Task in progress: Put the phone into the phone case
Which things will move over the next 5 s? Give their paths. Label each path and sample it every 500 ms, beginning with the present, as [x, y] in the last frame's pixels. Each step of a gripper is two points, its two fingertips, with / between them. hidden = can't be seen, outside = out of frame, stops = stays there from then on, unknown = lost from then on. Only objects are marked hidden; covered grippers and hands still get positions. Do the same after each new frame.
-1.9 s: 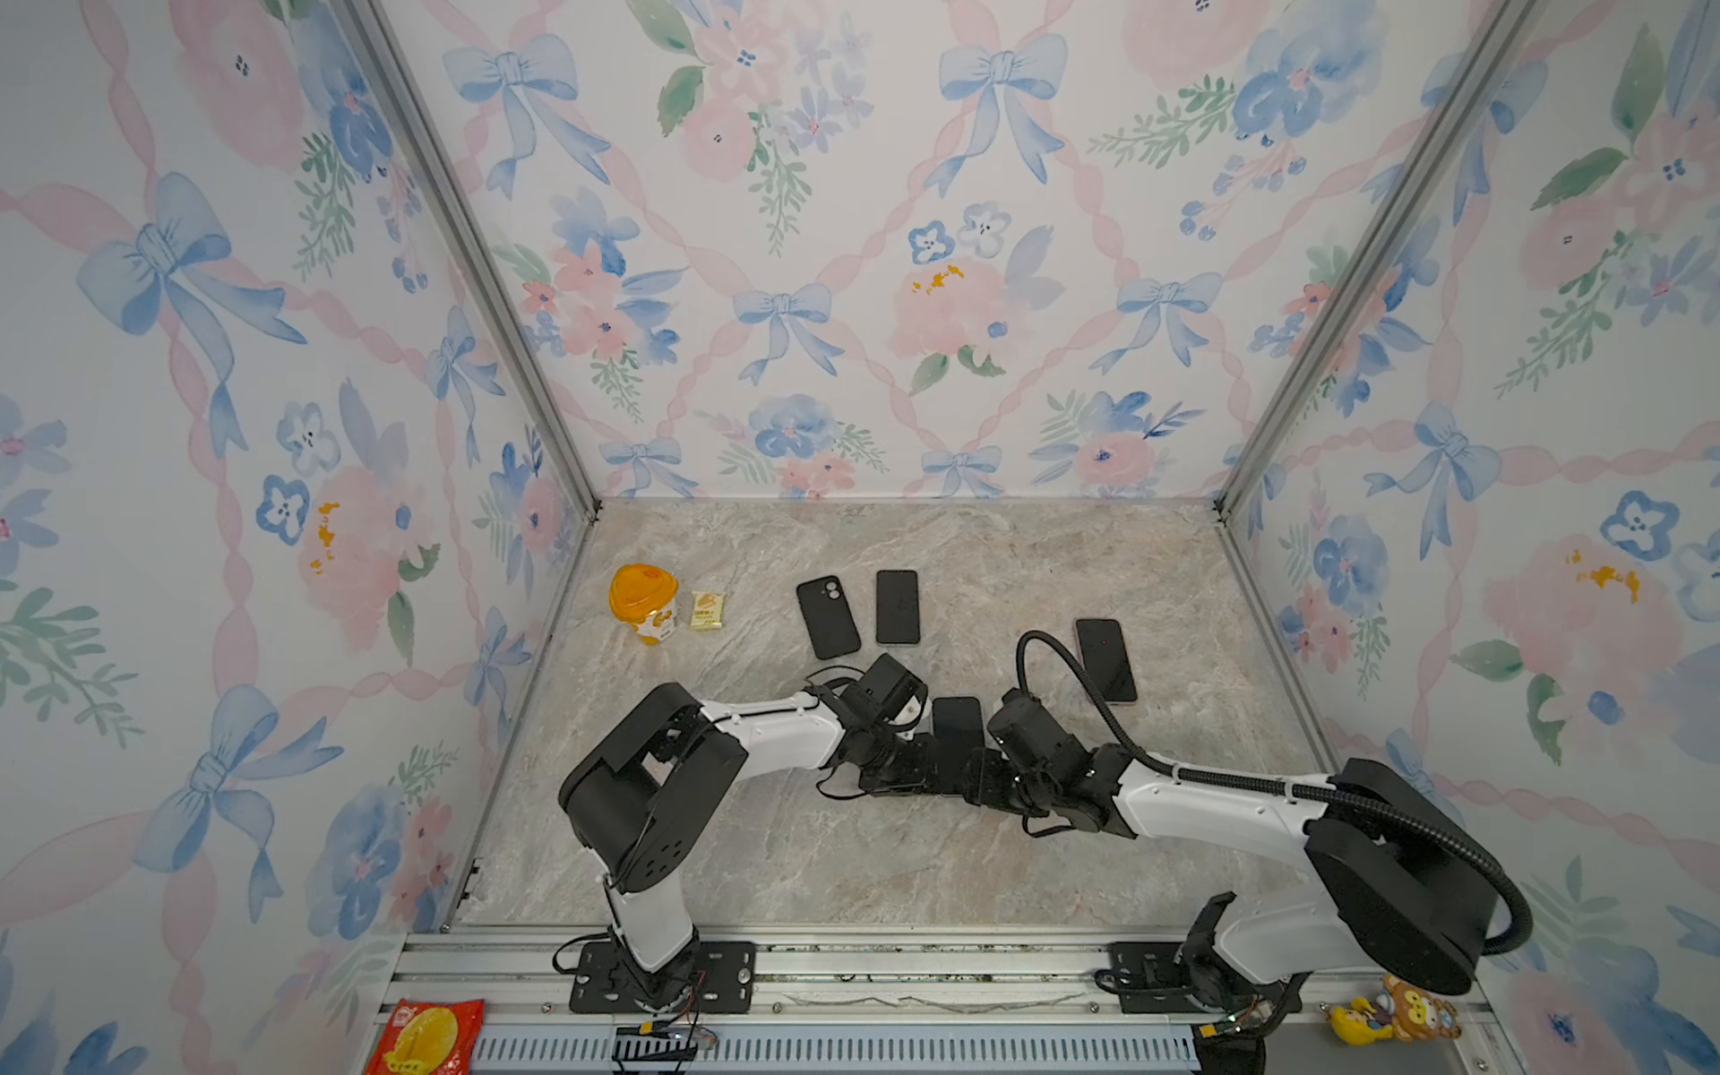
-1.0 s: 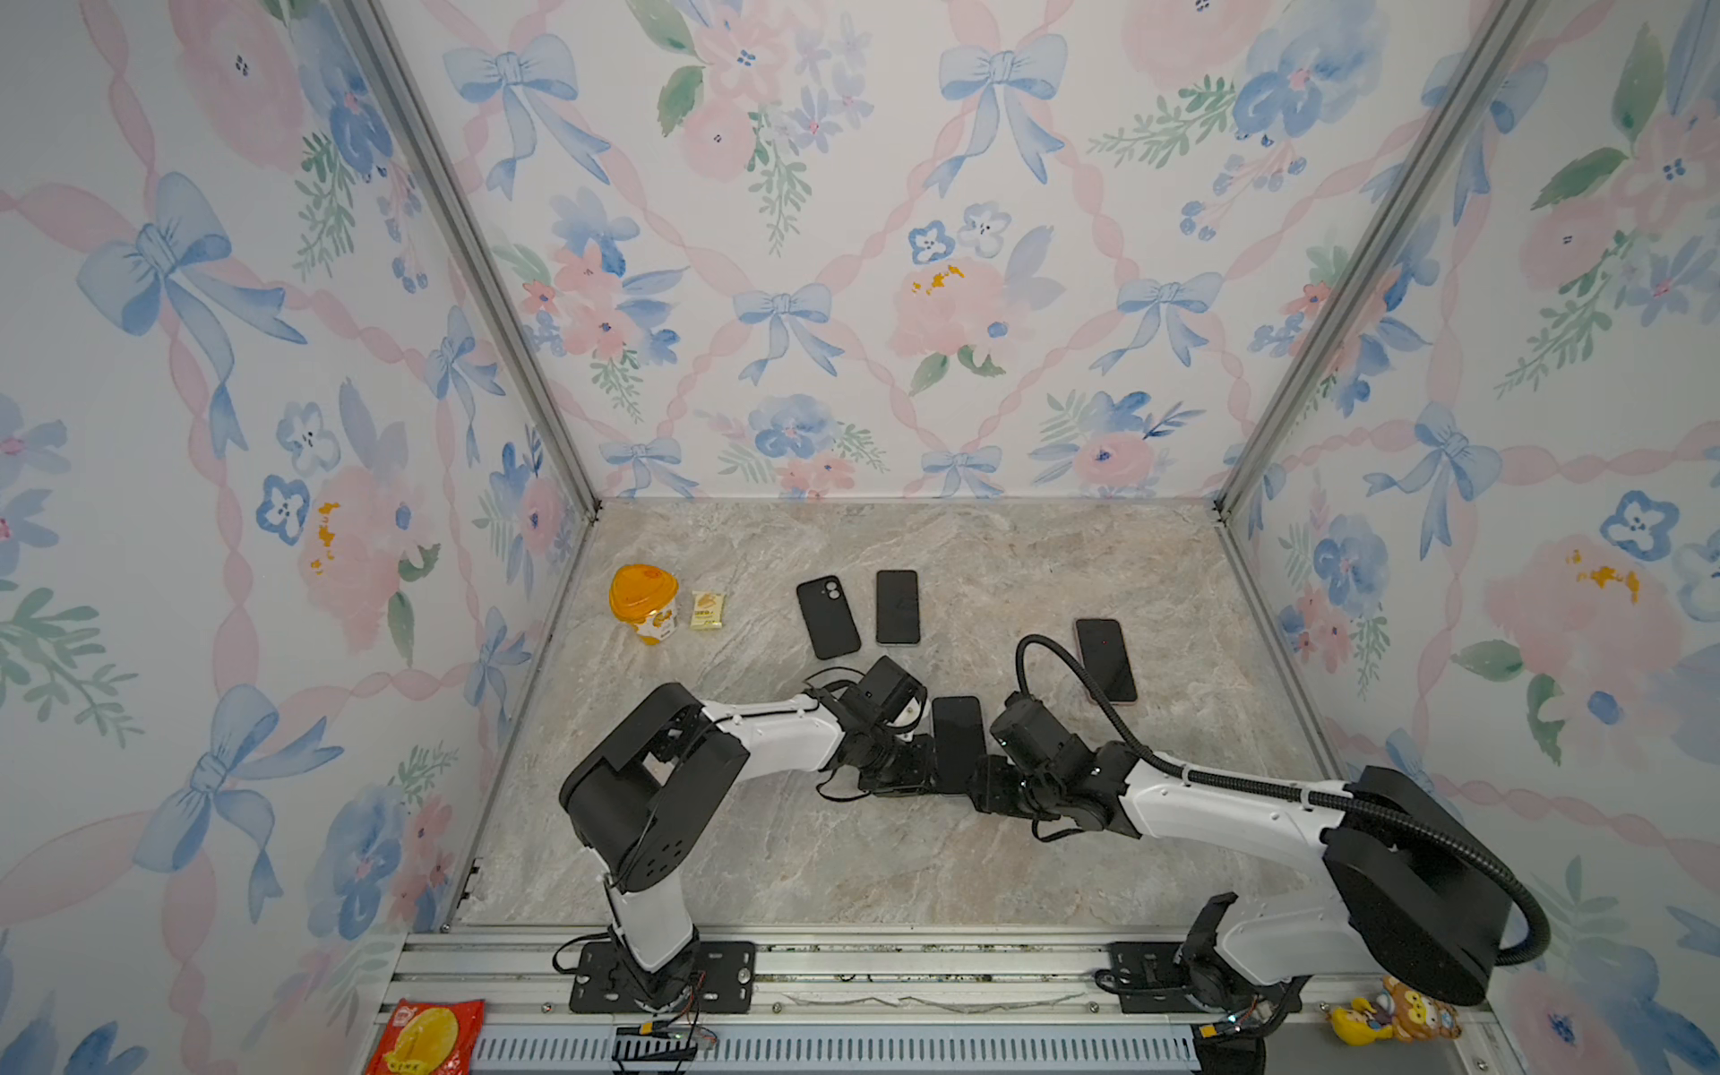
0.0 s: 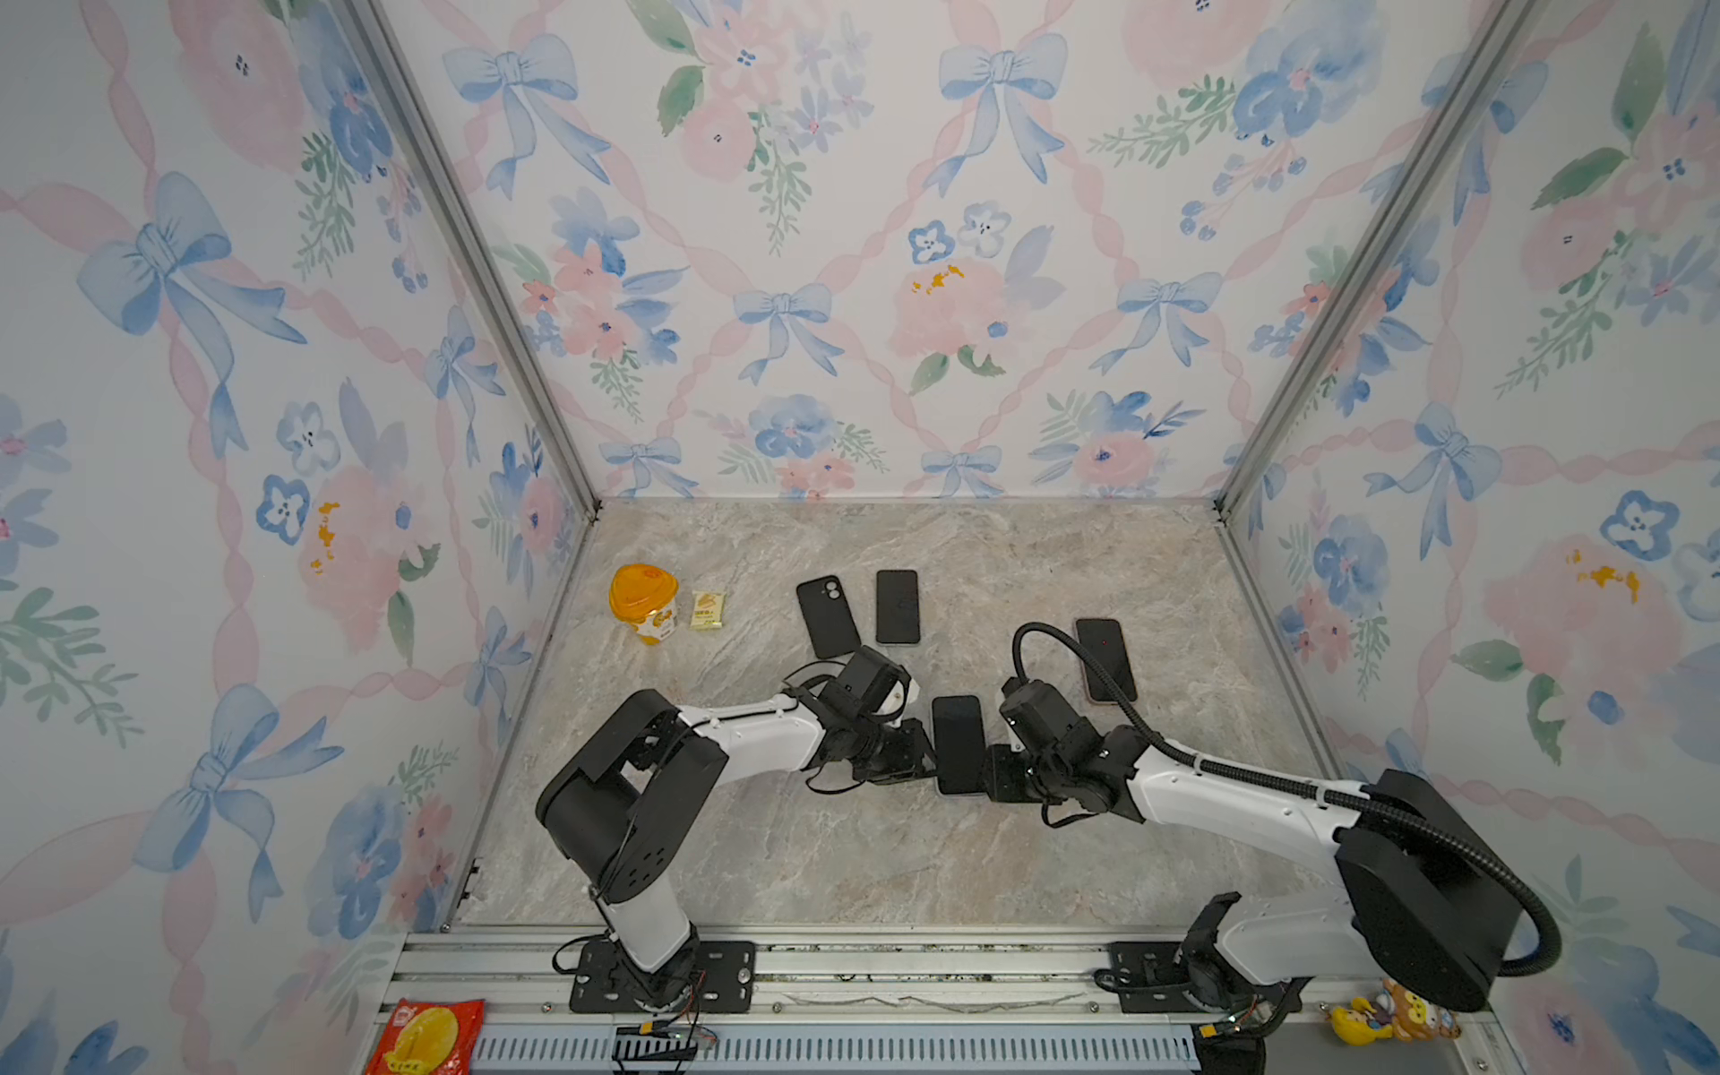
robot's left gripper: [926, 774]/[942, 771] [933, 776]/[948, 772] [930, 785]/[943, 781] [931, 784]/[942, 781] [930, 785]/[941, 782] [930, 786]/[944, 782] [930, 786]/[956, 779] [931, 786]/[956, 780] [927, 782]/[952, 777] [872, 760]/[917, 756] [844, 750]/[898, 747]
robot's right gripper: [978, 775]/[998, 776] [980, 779]/[992, 779] [977, 782]/[985, 782] [977, 782]/[982, 782] [978, 781]/[989, 781] [977, 781]/[994, 781] [970, 781]/[987, 782] [973, 781]/[984, 782] [979, 779]/[1002, 782] [945, 740]/[993, 744] [931, 741]/[988, 742]

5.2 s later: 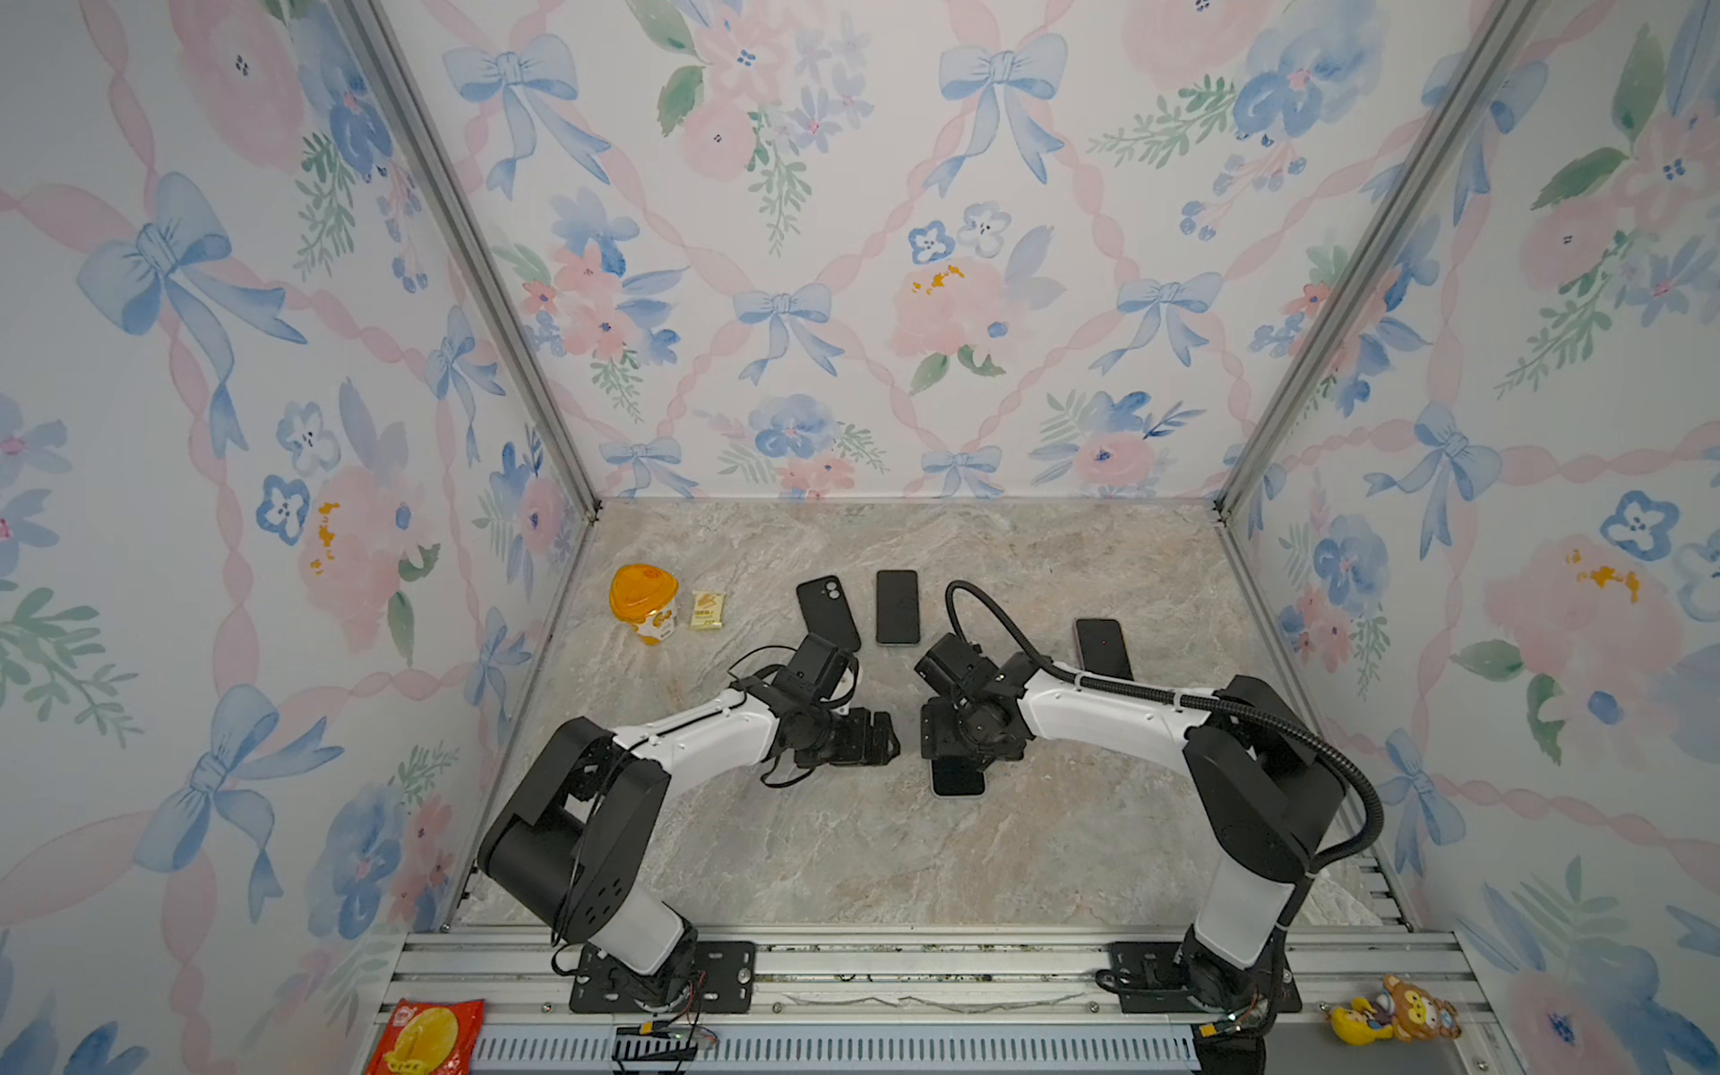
black phone in a case: [954, 744] [954, 744] [962, 744] [997, 709] [1032, 673] [1045, 659] stops
robot's left gripper: [844, 753]/[897, 750] [843, 755]/[897, 751] [844, 754]/[897, 751] [875, 707]/[925, 702] [875, 700]/[924, 693] [875, 701]/[924, 694] [872, 700]/[921, 692] [863, 701]/[911, 692] [823, 685]/[869, 668] stops
robot's right gripper: [929, 743]/[987, 744] [928, 746]/[979, 746] [937, 744]/[985, 741] [1009, 654]/[1055, 656] [1021, 658]/[1065, 660] [1023, 659]/[1067, 661] [1022, 659]/[1067, 662] [1023, 648]/[1074, 652] [945, 622]/[998, 618] [880, 612]/[934, 605] [868, 619]/[923, 612]

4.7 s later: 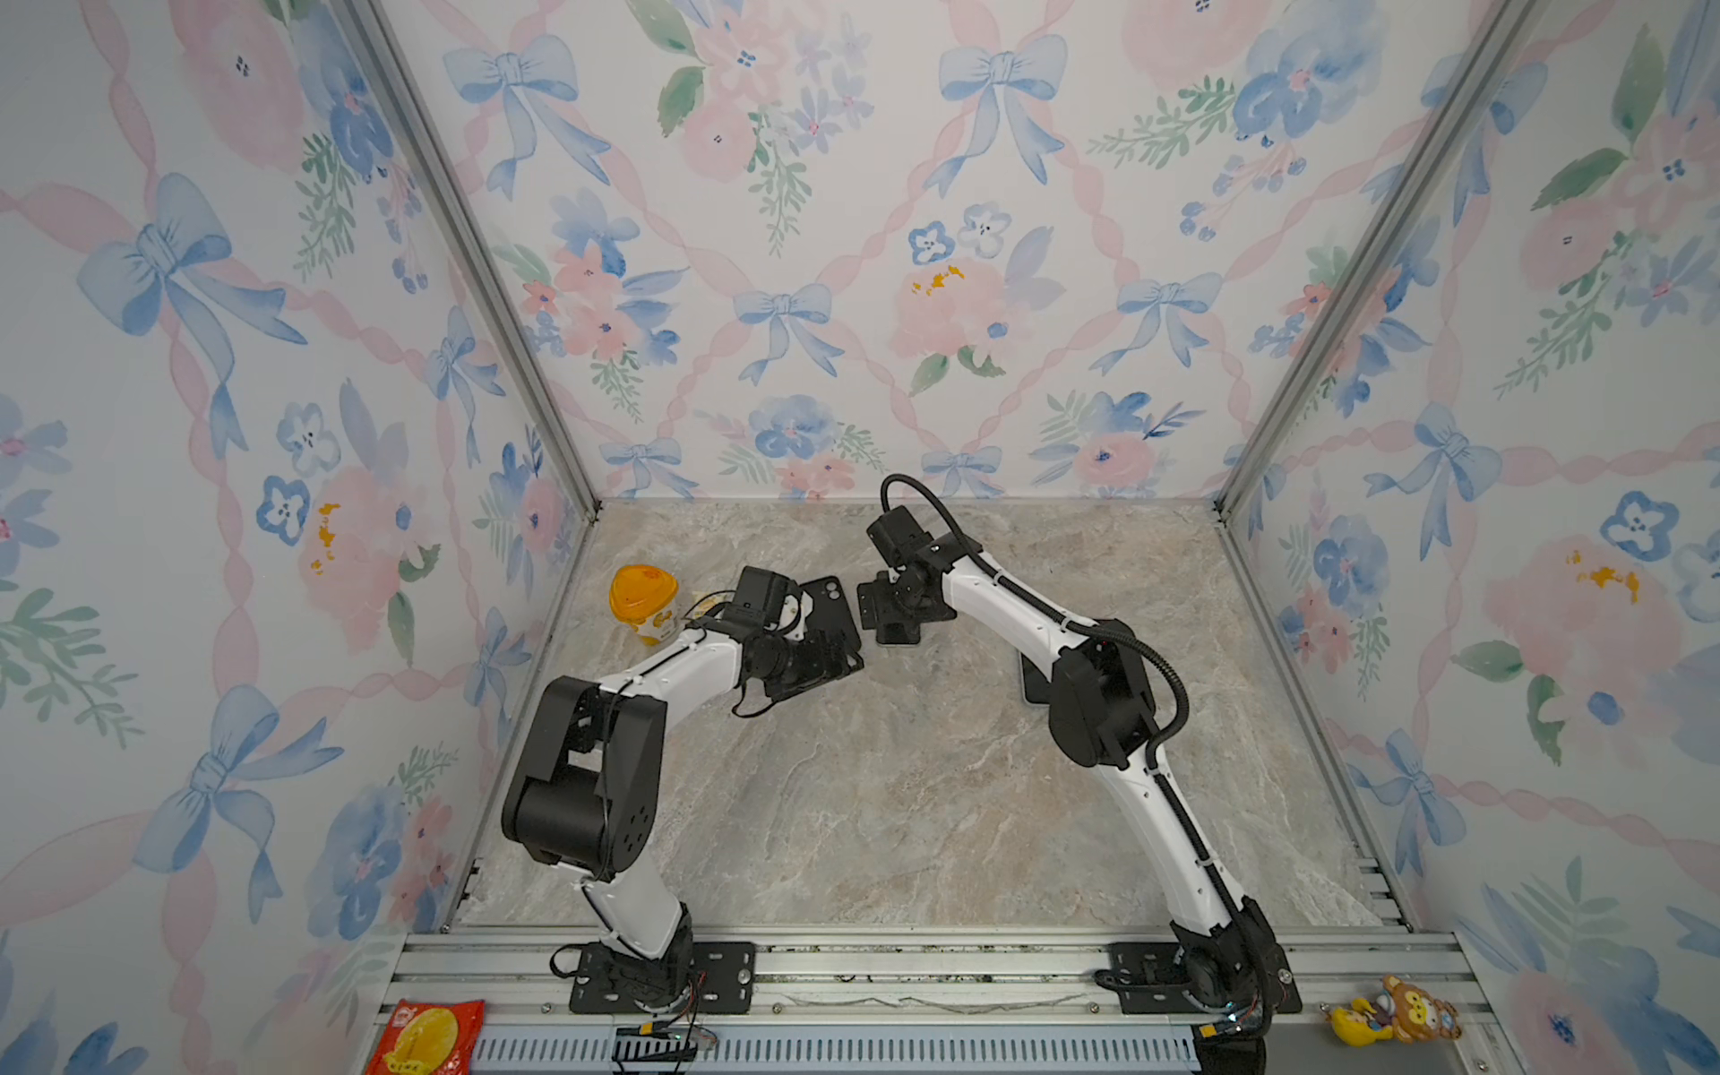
bare black phone: [898, 607] [898, 607] [900, 620] [903, 640] [906, 661] [917, 712] [928, 764] [930, 776] stops
black phone case with camera cutout: [830, 615] [829, 615] [829, 616] [831, 617] [833, 618] [841, 640] [848, 662] stops
robot's left gripper: [816, 682]/[861, 664] [813, 681]/[858, 663] [797, 636]/[834, 623] [806, 636]/[825, 632] [818, 644]/[824, 642] [831, 665]/[835, 664] [821, 705]/[841, 702] [852, 722]/[875, 715] [852, 727]/[878, 717] [854, 751]/[877, 739] [861, 761]/[879, 748]
robot's right gripper: [869, 614]/[926, 608] [873, 620]/[921, 613] [877, 621]/[917, 616] [881, 643]/[920, 636] [887, 674]/[926, 665] [905, 729]/[944, 715] [917, 788]/[957, 769] [914, 798]/[953, 778] stops

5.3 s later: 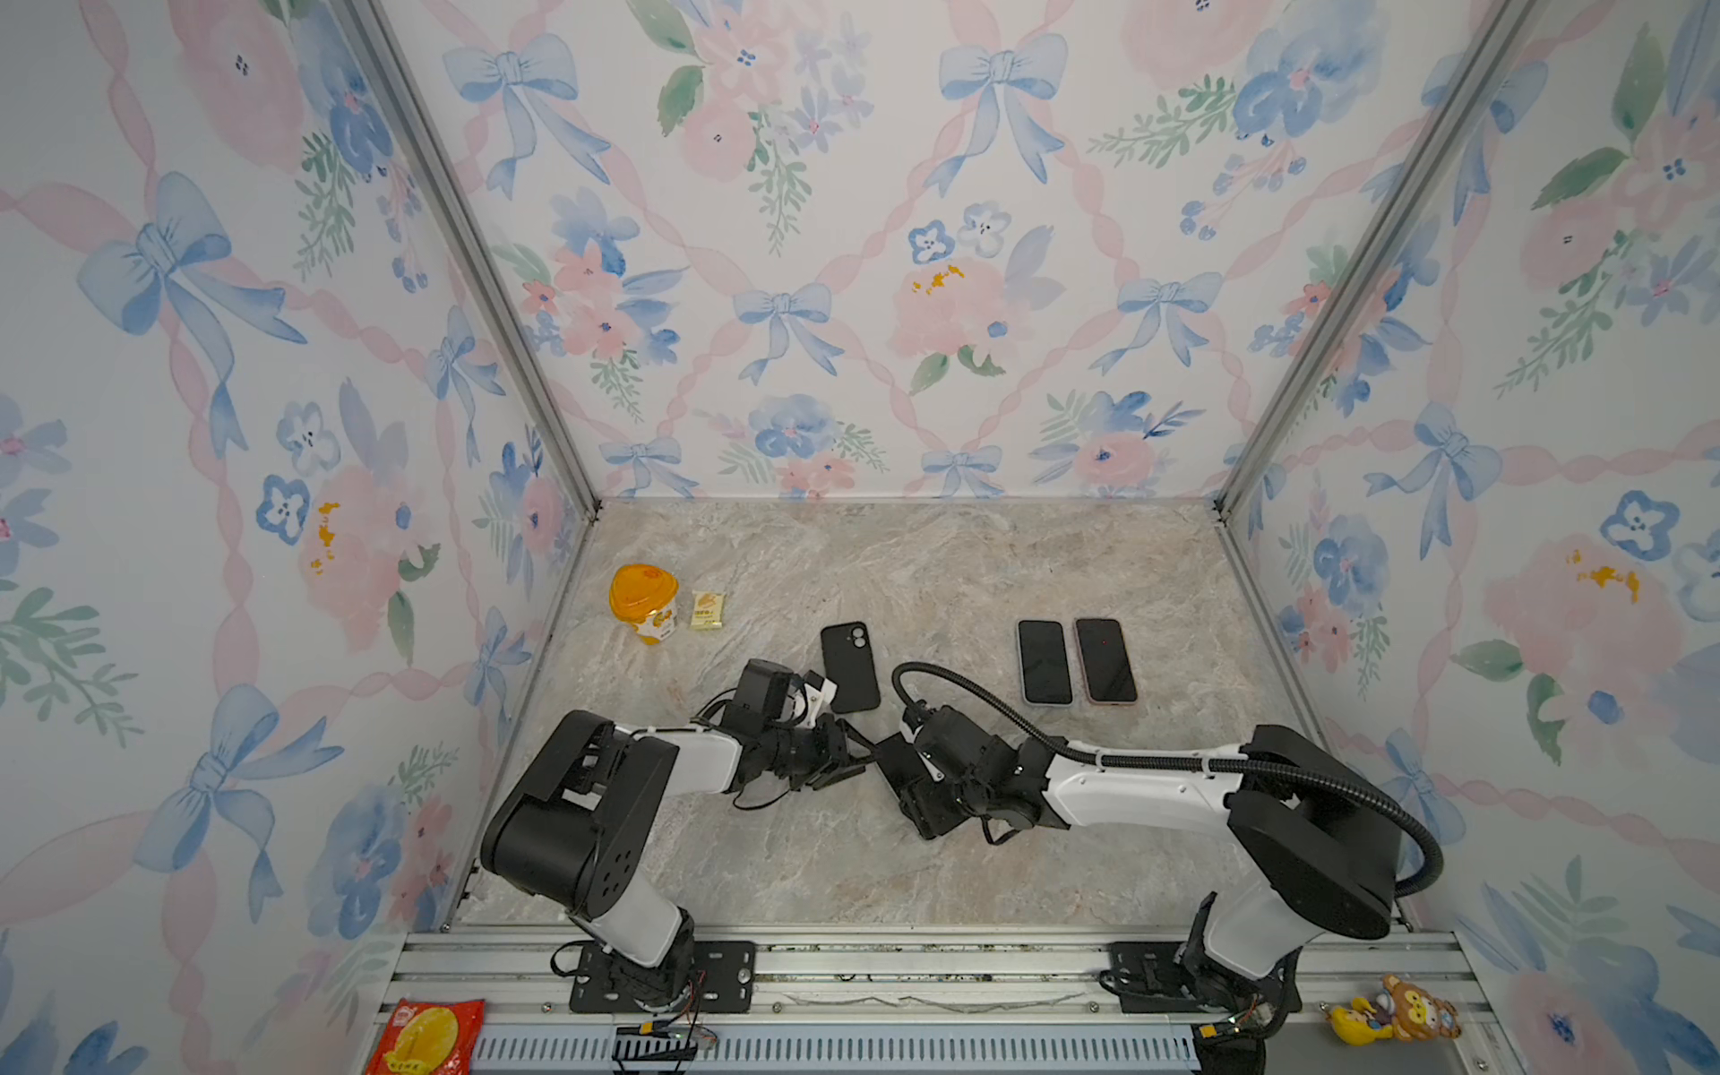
bare black phone: [919, 785] [919, 785] [919, 785] [920, 784] [921, 777] [917, 750] [914, 713] [916, 687] [916, 675] stops
robot's left gripper: [864, 768]/[880, 756] [876, 759]/[886, 751] [880, 754]/[884, 750] [881, 751]/[884, 749] [885, 745]/[886, 744] [887, 716]/[888, 714] [877, 682]/[878, 681] [873, 663]/[874, 661] [872, 652]/[873, 650] stops
robot's right gripper: [904, 807]/[941, 783] [902, 806]/[939, 782] [902, 805]/[939, 782] [902, 805]/[939, 781] [896, 771]/[940, 746] [933, 731]/[979, 720] [933, 718]/[975, 725] [955, 699]/[981, 723] [955, 687]/[967, 710] [949, 686]/[956, 700] [951, 679]/[952, 684]

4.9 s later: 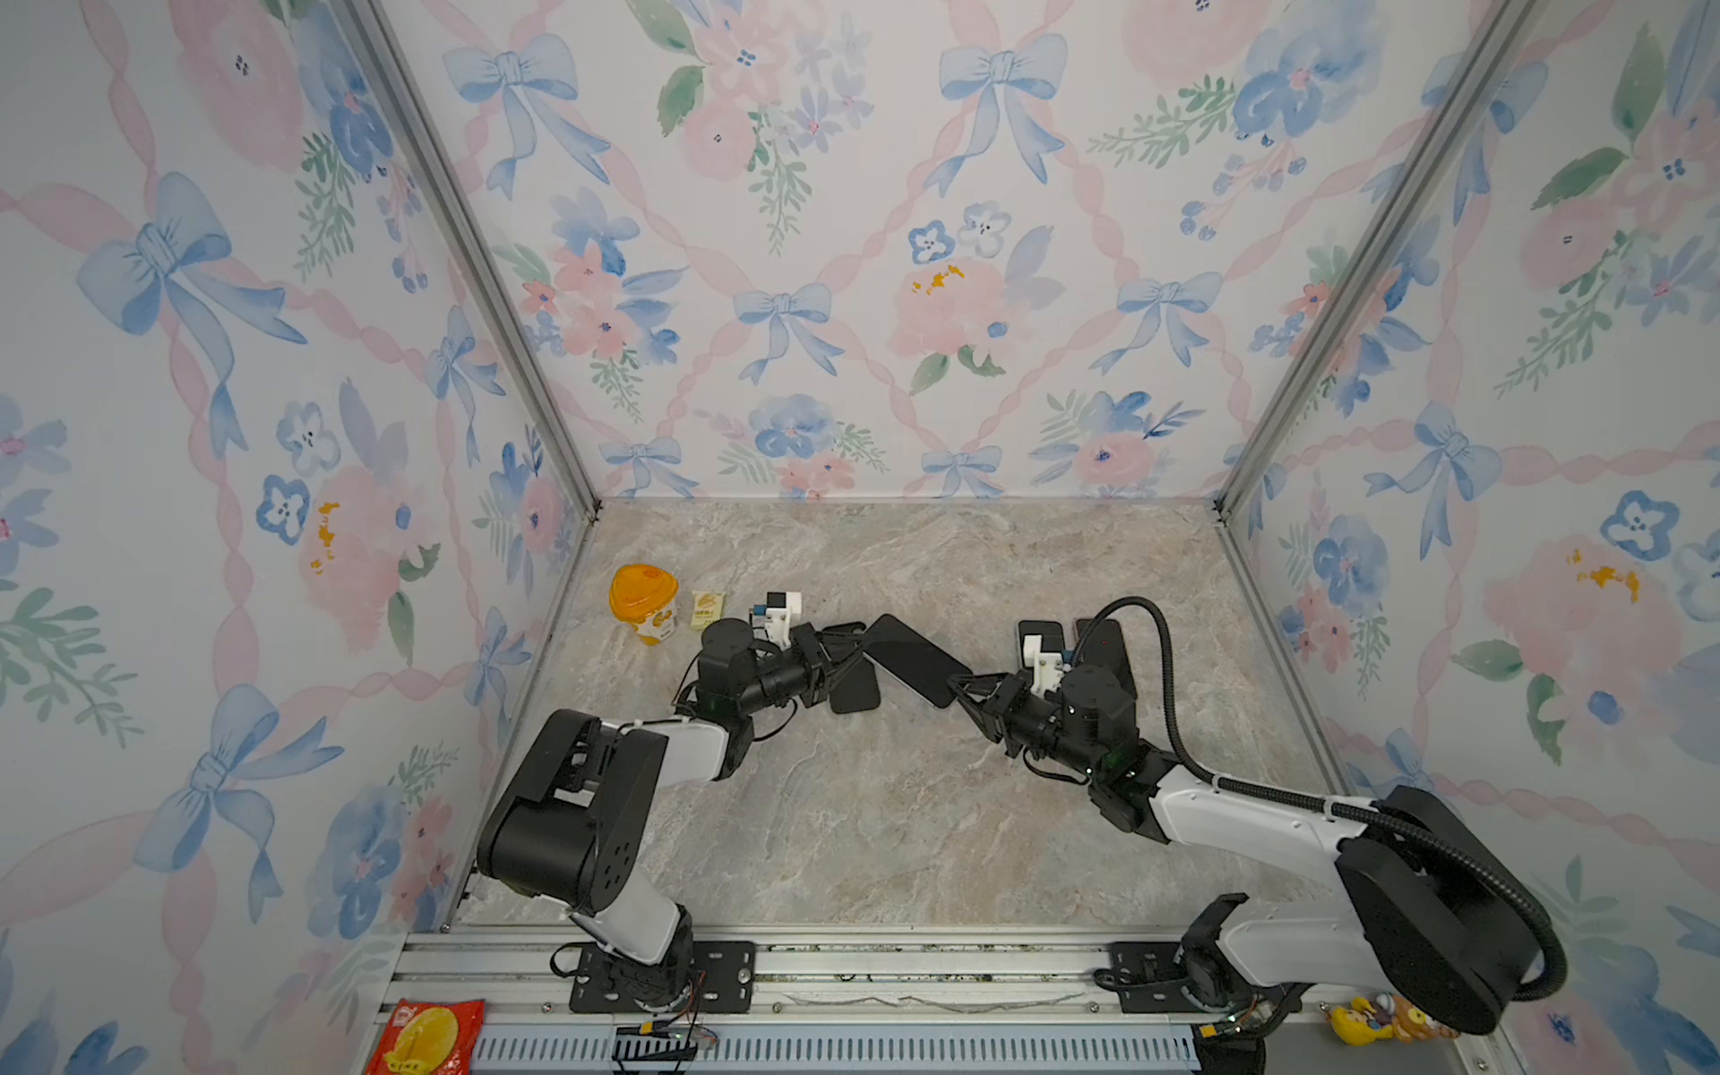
bare black phone: [916, 661] [919, 664] [934, 685] [950, 705] [951, 707] [939, 699] [938, 698] [941, 696] [943, 699] [951, 699] [959, 699]
black phone case with camera cutout: [849, 666] [849, 666] [849, 666] [849, 666] [859, 666] [857, 666] [857, 666] [857, 666] [870, 661] [881, 680] [893, 701]
robot's left gripper: [870, 646]/[871, 644] [869, 662]/[874, 647] [826, 686]/[843, 660] [819, 706]/[845, 681] [852, 700]/[880, 681] [813, 610]/[844, 608] [817, 610]/[844, 615] [828, 622]/[844, 627] [833, 627]/[839, 629] [833, 646]/[836, 646] [847, 688]/[849, 689]
robot's right gripper: [951, 681]/[953, 686] [953, 678]/[954, 681] [980, 704]/[982, 706] [985, 711]/[987, 713] [985, 711]/[988, 713] [972, 701]/[974, 703] [972, 701]/[974, 703] [974, 699]/[977, 701] [980, 700]/[983, 702] [986, 693]/[988, 695] [1004, 698]/[1006, 700]

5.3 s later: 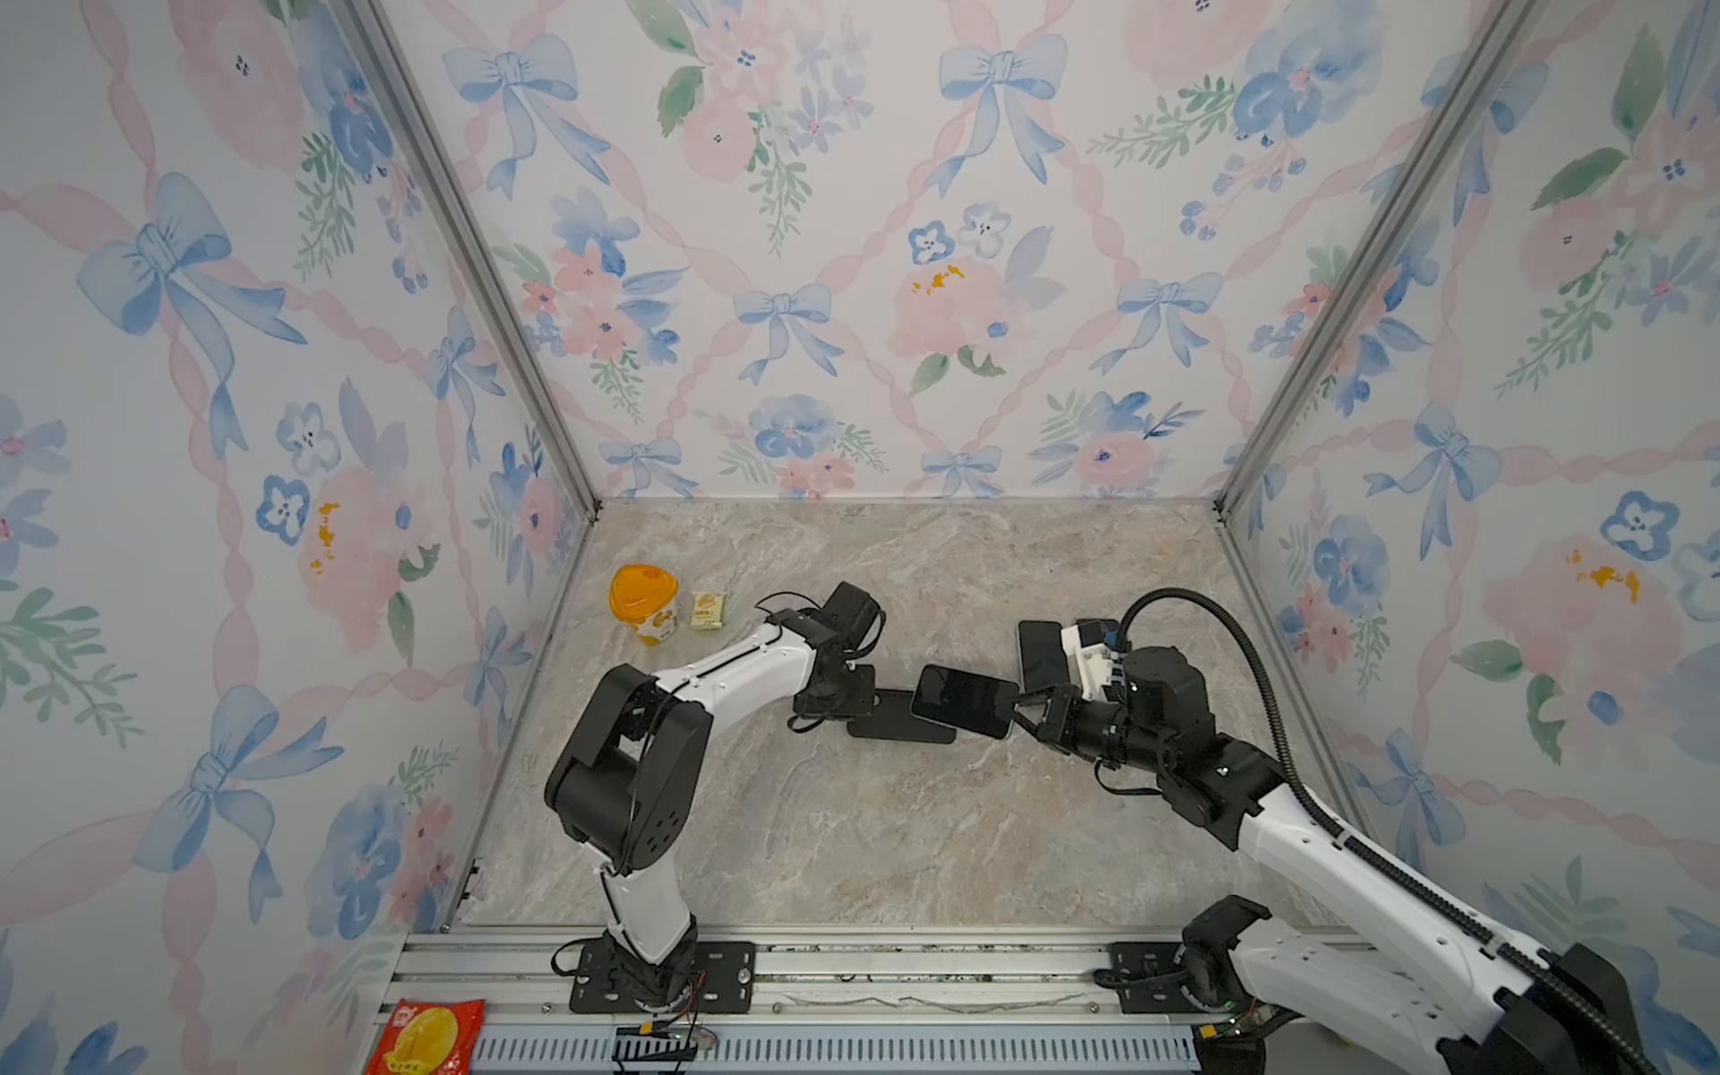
bare black phone: [965, 699] [958, 710] [950, 725] [934, 730] [926, 727] [919, 723] [915, 723] [911, 726] [906, 731] stops
robot's left gripper: [850, 710]/[851, 710] [860, 732]/[861, 732] [854, 733]/[872, 732] [847, 723]/[875, 715] [854, 736]/[881, 727] [857, 738]/[883, 729] stops
robot's right gripper: [1003, 702]/[1006, 704] [994, 713]/[996, 715] [990, 720]/[993, 721] [973, 731]/[976, 733] [959, 718]/[962, 720] [956, 714]/[958, 716] [945, 715]/[948, 717] [943, 720]/[945, 721] [939, 722]/[942, 724] [930, 734]/[946, 742] [931, 741]/[962, 744]

